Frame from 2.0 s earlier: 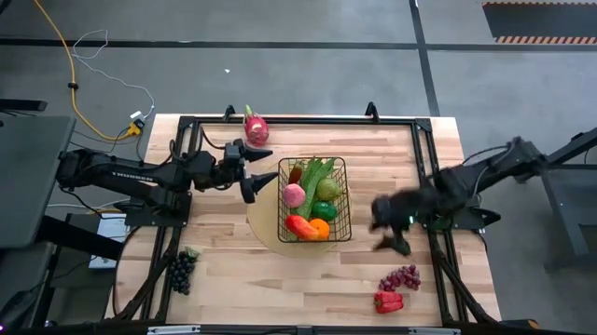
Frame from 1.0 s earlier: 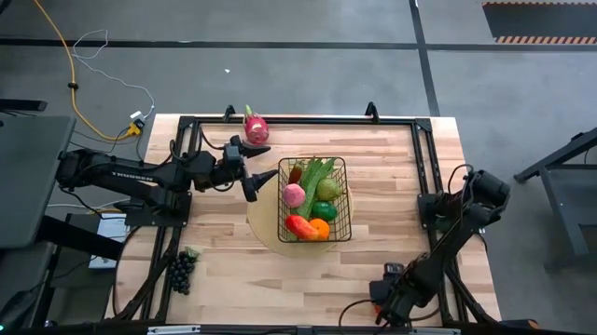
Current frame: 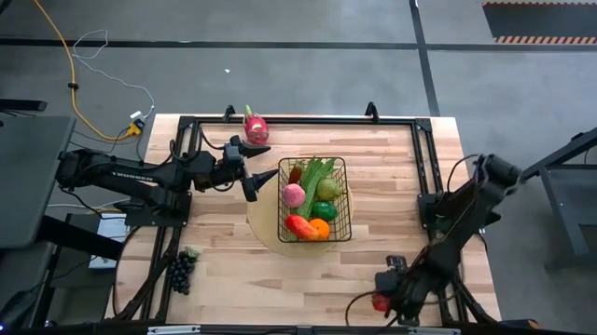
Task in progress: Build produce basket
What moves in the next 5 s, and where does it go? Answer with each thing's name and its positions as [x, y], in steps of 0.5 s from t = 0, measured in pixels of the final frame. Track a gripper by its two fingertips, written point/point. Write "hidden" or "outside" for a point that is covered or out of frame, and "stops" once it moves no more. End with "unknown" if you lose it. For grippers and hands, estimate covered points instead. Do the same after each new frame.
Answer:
red bell pepper: [385, 301] [348, 220] [330, 187] [326, 187] [321, 194] [318, 202] stops
robot's left gripper: [271, 149]/[279, 171] [265, 150]/[267, 171] [256, 145]/[256, 165] [257, 145]/[258, 163] [258, 147]/[259, 166] [258, 147]/[259, 166] [256, 145]/[261, 164] [243, 113]/[262, 119] [249, 125]/[268, 125] [246, 131]/[265, 130] [246, 132]/[264, 132]
robot's right gripper: [389, 306]/[387, 294] [345, 204]/[347, 192] [330, 189]/[330, 179] [330, 195]/[331, 183] [327, 201]/[329, 189] [327, 196]/[330, 177] [335, 184]/[339, 165] [339, 169]/[345, 152] stops

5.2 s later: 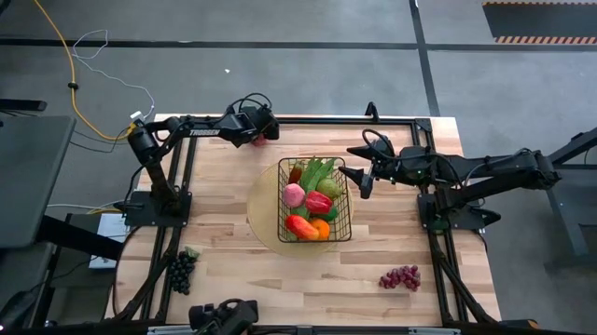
pink dragon fruit: [256, 128] [260, 105] [266, 108] [288, 138] [316, 157] [323, 168] [323, 167] [323, 167] [324, 166] [321, 168] [317, 173]
robot's left gripper: [247, 133]/[262, 133] [246, 108]/[259, 110] [253, 111]/[260, 122] [269, 136]/[276, 150] [313, 158]/[316, 174] [316, 162]/[317, 177] [315, 159]/[317, 180] [316, 156]/[319, 178] [316, 156]/[320, 179] [316, 155]/[321, 178] [313, 151]/[318, 177]
robot's right gripper: [339, 167]/[346, 150] [339, 167]/[347, 151] [339, 167]/[346, 151] [342, 158]/[348, 142] [354, 147]/[360, 129] stops

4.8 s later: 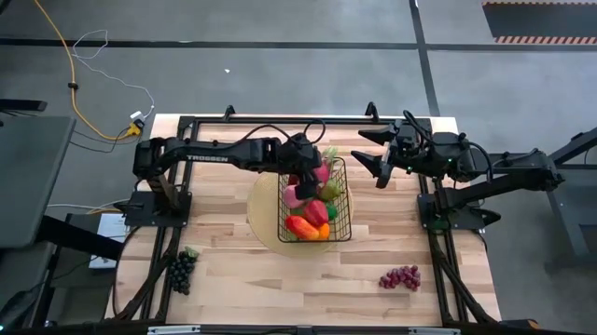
red grape bunch: [401, 277] [401, 277] [401, 277] [401, 277] [401, 277] [401, 277] [401, 277] [402, 278] [400, 263] [395, 238] [376, 186]
robot's left gripper: [317, 157]/[321, 182] [296, 145]/[297, 174] [269, 143]/[270, 166] [264, 142]/[264, 165] [263, 141]/[266, 162] [263, 141]/[266, 162] [263, 141]/[266, 162] [263, 141]/[266, 162] [263, 141]/[266, 163] [263, 141]/[266, 163] [261, 135]/[263, 157]
robot's right gripper: [352, 151]/[358, 133] [352, 148]/[360, 130] [352, 150]/[359, 132] [353, 166]/[357, 150] [394, 256]/[402, 245] [404, 280]/[417, 268] [403, 279]/[417, 267] [404, 277]/[416, 266] [402, 277]/[406, 268] [388, 239]/[390, 234] [364, 180]/[364, 172]

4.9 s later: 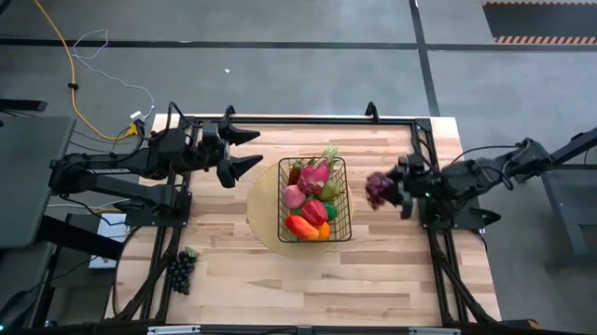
red grape bunch: [380, 189] [361, 174] [340, 184] [331, 190] [326, 195] [326, 199] [329, 204] stops
robot's right gripper: [368, 189]/[368, 182] [349, 172]/[349, 164] [329, 184]/[331, 176] [328, 193]/[331, 185] [326, 200]/[329, 192] [327, 204]/[331, 194] [333, 208]/[336, 195] [338, 210]/[340, 196] [332, 203]/[336, 189] [352, 192]/[357, 179] [350, 177]/[352, 165]

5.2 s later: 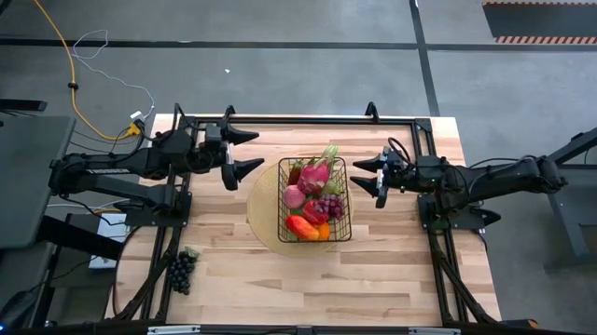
black grape bunch: [183, 270] [183, 270] [183, 270] [183, 270] [183, 272] [184, 276] [192, 273] [217, 247] [246, 205] [267, 163] [281, 161]
robot's left gripper: [260, 135]/[264, 159] [251, 156]/[261, 172] [195, 226]/[215, 236] [174, 251]/[196, 263] [179, 257]/[199, 271] [182, 260]/[198, 272] [190, 260]/[197, 265] [218, 247]/[222, 250] [252, 178]/[254, 182] [271, 129]/[273, 136] [291, 144]/[292, 150]
robot's right gripper: [350, 177]/[352, 164] [350, 174]/[353, 162] [350, 176]/[353, 163] [350, 176]/[353, 164] [350, 176]/[353, 164] [350, 176]/[353, 164] [350, 177]/[353, 165] [350, 178]/[353, 165] [350, 178]/[353, 165] [353, 164]/[356, 152] [356, 160]/[359, 147]

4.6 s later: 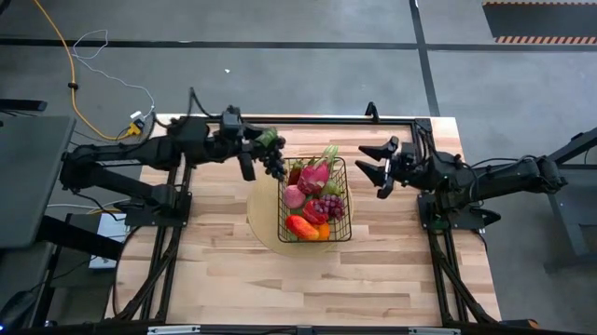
black grape bunch: [271, 154] [284, 162] [315, 170] [327, 176] [335, 175] [340, 174] stops
robot's left gripper: [276, 131]/[278, 138] [292, 143]/[293, 150] [324, 150]/[325, 157] [339, 158]/[341, 165] [336, 163]/[340, 178] [308, 136]/[313, 155] [259, 127]/[261, 144] [260, 153]/[259, 164] [246, 179]/[246, 180] [239, 184]/[239, 184] [239, 180]/[239, 181]
robot's right gripper: [355, 161]/[358, 149] [356, 160]/[359, 147] [357, 158]/[360, 145] [357, 154]/[361, 142] [358, 153]/[362, 142] [357, 154]/[361, 142] [357, 154]/[361, 142] [357, 155]/[360, 144] [357, 156]/[360, 145] [366, 154]/[367, 144] [389, 165]/[389, 163]

